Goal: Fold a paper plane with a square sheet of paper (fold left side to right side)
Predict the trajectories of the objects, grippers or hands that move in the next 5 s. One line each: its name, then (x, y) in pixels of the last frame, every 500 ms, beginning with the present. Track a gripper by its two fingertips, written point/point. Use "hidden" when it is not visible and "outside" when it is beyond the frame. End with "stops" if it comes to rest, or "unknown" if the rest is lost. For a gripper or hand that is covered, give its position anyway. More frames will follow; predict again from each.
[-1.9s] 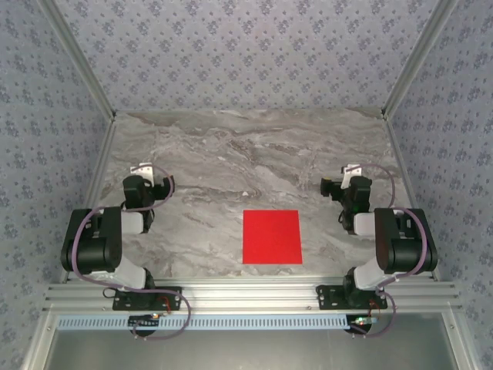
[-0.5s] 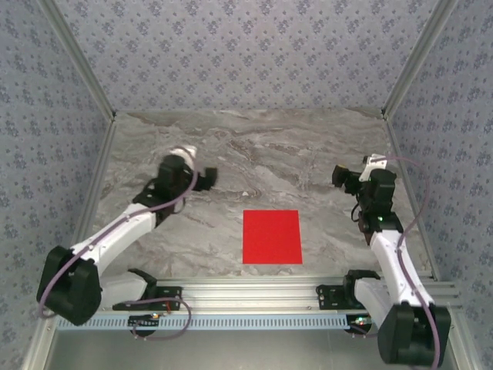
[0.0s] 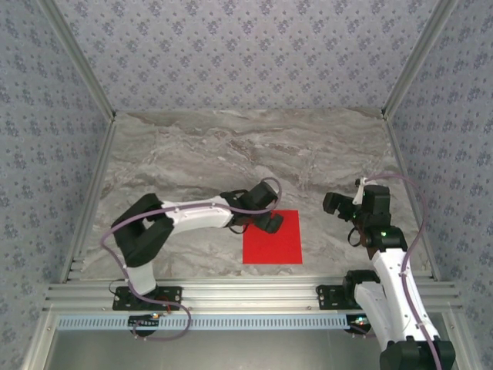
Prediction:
red square paper: (272, 237) (272, 238) (268, 225) (265, 212) (265, 212) (265, 212) (263, 211) (262, 210) (269, 195) (265, 190) (261, 190)
robot's left gripper: (252, 208)/(275, 221) (260, 214)/(281, 225) (254, 198)/(275, 209) (251, 184)/(271, 195) (246, 218)/(261, 220) (247, 221)/(260, 221) (250, 220)/(259, 220) (235, 214)/(245, 213) (220, 190)/(230, 187) (234, 177)/(238, 181) (242, 181)/(242, 181)
robot's right gripper: (328, 197)/(355, 204) (327, 200)/(353, 207) (326, 201)/(353, 208) (316, 204)/(341, 211) (284, 194)/(305, 196) (271, 199)/(292, 199) (261, 205)/(280, 204) (265, 208)/(272, 208) (270, 186)/(273, 187) (268, 183)/(269, 181) (273, 180)/(280, 178)

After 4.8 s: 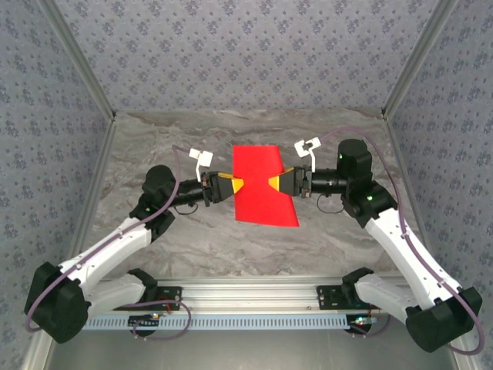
red square paper: (263, 187) (259, 194) (255, 202) (258, 206) (262, 205) (264, 205) stops
robot's left gripper: (242, 180)/(243, 182) (239, 188)/(239, 188) (233, 202)/(233, 202) (236, 197)/(241, 195) (255, 196)/(264, 192) (259, 195)/(262, 194) (259, 195)/(262, 194) (248, 195)/(257, 192) (253, 204)/(263, 202) stops
robot's right gripper: (269, 182)/(270, 180) (280, 188)/(296, 189) (274, 208)/(277, 208) (269, 207)/(272, 208) (270, 207)/(274, 208) (270, 189)/(276, 192) (265, 195)/(270, 197) (273, 196)/(273, 196) (277, 201)/(278, 201) (285, 190)/(298, 193) (291, 196)/(306, 199)

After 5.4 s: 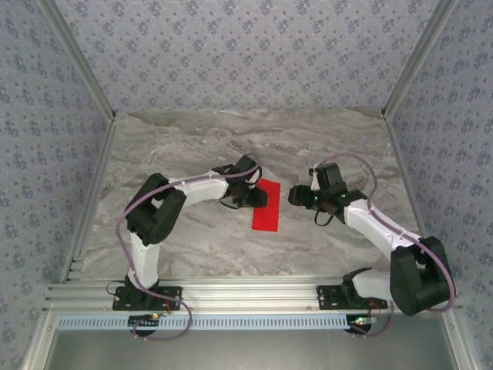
robot's left gripper: (253, 205)/(264, 205) (253, 205)/(264, 205) (253, 205)/(264, 205) (251, 201)/(263, 201) (267, 199)/(271, 199) (261, 207)/(264, 207) (249, 205)/(253, 205) (266, 200)/(269, 200) (265, 205)/(268, 205) stops
robot's right gripper: (291, 197)/(306, 200) (283, 205)/(285, 205) (275, 206)/(276, 207) (275, 206)/(276, 207) (275, 207)/(276, 207) (275, 207)/(276, 207) (275, 207)/(276, 207) (275, 207)/(276, 207) (275, 207)/(276, 207) (271, 186)/(272, 186) (268, 192)/(269, 192)

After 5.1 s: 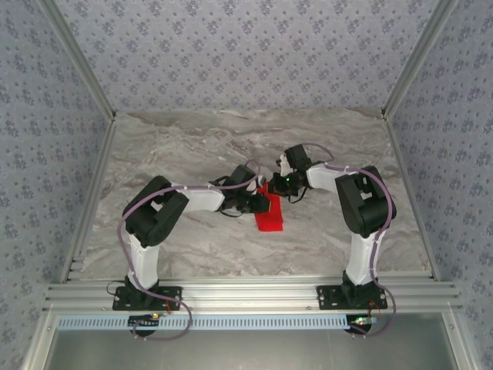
robot's left gripper: (266, 209)/(268, 209) (264, 226)/(266, 226) (257, 240)/(260, 241) (262, 207)/(265, 206) (263, 213)/(266, 212) (263, 213)/(266, 212) (264, 211)/(268, 211) (266, 208)/(270, 207) (263, 190)/(267, 189) (260, 175)/(264, 174) (259, 182)/(262, 181)
robot's right gripper: (268, 192)/(269, 193) (268, 193)/(269, 193) (268, 193)/(269, 193) (267, 193)/(268, 194) (268, 193)/(269, 194) (276, 209)/(279, 209) (278, 227)/(280, 228) stops

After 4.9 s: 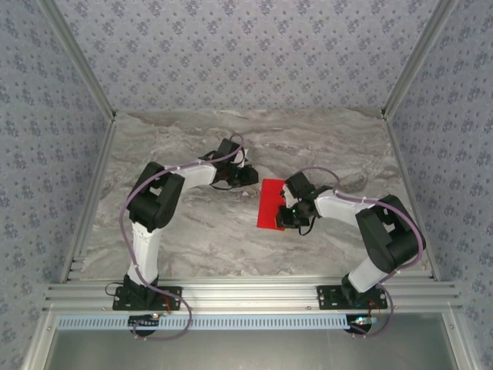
robot's left gripper: (255, 182)/(258, 181) (269, 185)/(271, 184) (267, 181)/(270, 180) (250, 174)/(254, 174) (269, 195)/(273, 194) stops
robot's right gripper: (279, 226)/(281, 226) (280, 226)/(282, 226) (281, 226)/(283, 226) (280, 222)/(289, 222) (293, 211)/(308, 216) (288, 213)/(299, 219) (282, 216)/(293, 222) (279, 216)/(290, 222) (272, 212)/(283, 218) (276, 204)/(288, 209) (276, 208)/(290, 213)

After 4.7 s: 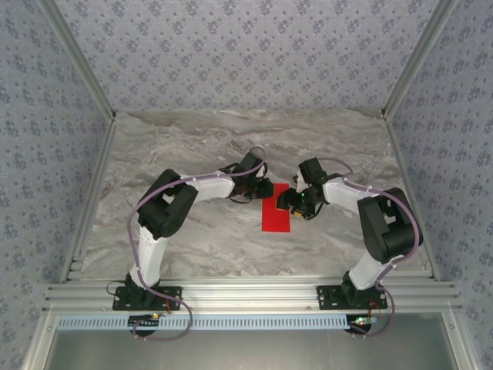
robot's left gripper: (268, 194)/(271, 193) (268, 194)/(271, 193) (268, 194)/(272, 194) (266, 198)/(270, 198) (268, 211)/(271, 210) (265, 212)/(269, 211) (263, 215)/(267, 215) stops
robot's right gripper: (278, 208)/(291, 213) (273, 209)/(288, 213) (270, 211)/(285, 214) (279, 202)/(294, 206) (278, 186)/(295, 189) (281, 193)/(299, 196) (277, 196)/(295, 198) (278, 203)/(295, 208) (275, 185)/(292, 189) (274, 184)/(290, 187) (271, 176)/(287, 180)

